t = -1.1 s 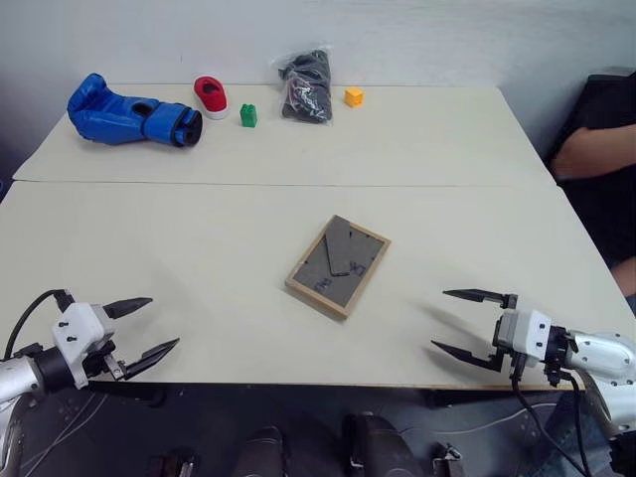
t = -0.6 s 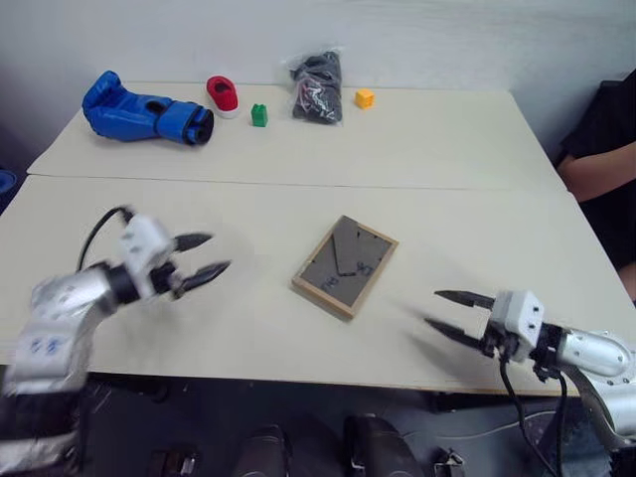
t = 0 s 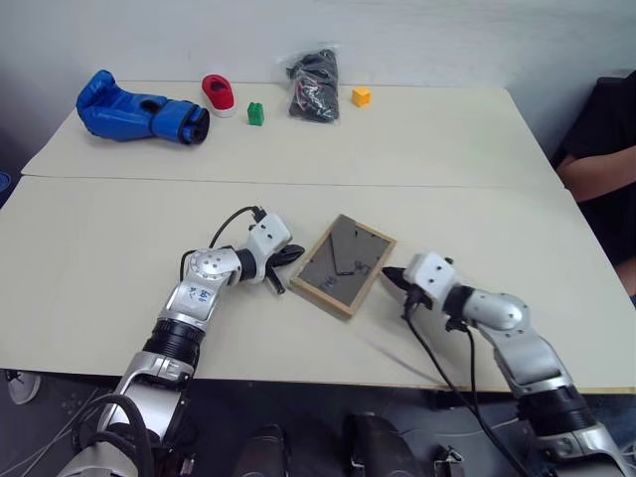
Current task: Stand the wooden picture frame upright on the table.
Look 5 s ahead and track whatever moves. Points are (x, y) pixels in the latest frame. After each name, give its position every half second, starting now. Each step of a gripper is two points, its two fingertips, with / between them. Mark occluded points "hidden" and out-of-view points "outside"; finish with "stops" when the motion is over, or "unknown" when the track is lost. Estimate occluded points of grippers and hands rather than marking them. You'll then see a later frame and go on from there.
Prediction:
wooden picture frame: (344, 266) (331, 279) (326, 293) (324, 292) (327, 293) (325, 292) (321, 287) (318, 278) (320, 272) (329, 278) (325, 281)
left gripper: (303, 248)/(304, 251) (283, 273)/(284, 277) (269, 292)/(270, 296) (275, 288)/(276, 292) (247, 313)/(249, 313) (293, 304)/(299, 299) (297, 305)/(309, 298) (290, 295)/(300, 297) (288, 288)/(297, 298) (295, 294)/(305, 303) (294, 298)/(304, 302)
right gripper: (382, 268)/(382, 271) (368, 277)/(368, 280) (363, 289)/(363, 292) (365, 298)/(365, 302) (383, 303)/(384, 305) (361, 301)/(362, 304) (360, 295)/(361, 305) (372, 285)/(370, 308) (365, 260)/(360, 301) (336, 238)/(329, 295) (341, 252)/(336, 318)

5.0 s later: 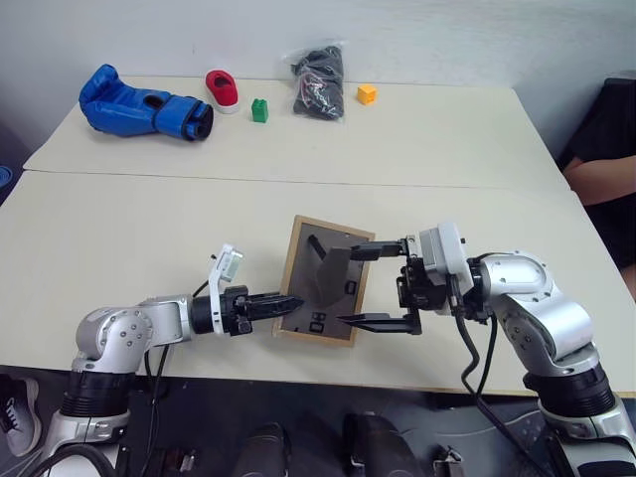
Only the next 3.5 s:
wooden picture frame: (325, 281) (308, 272) (327, 282) (333, 255) (341, 228) (343, 230) (351, 231) (358, 230)
left gripper: (294, 298)/(304, 302) (278, 293)/(286, 284) (296, 299)/(306, 290) (262, 278)/(274, 287) (221, 258)/(237, 288) (211, 248)/(229, 290) (216, 251)/(232, 294) (218, 252)/(234, 295)
right gripper: (341, 252)/(336, 318) (388, 227)/(382, 282) (338, 236)/(340, 277) (341, 241)/(340, 258) (342, 241)/(337, 251) (344, 251)/(338, 261) (347, 256)/(340, 266) (355, 259)/(341, 279)

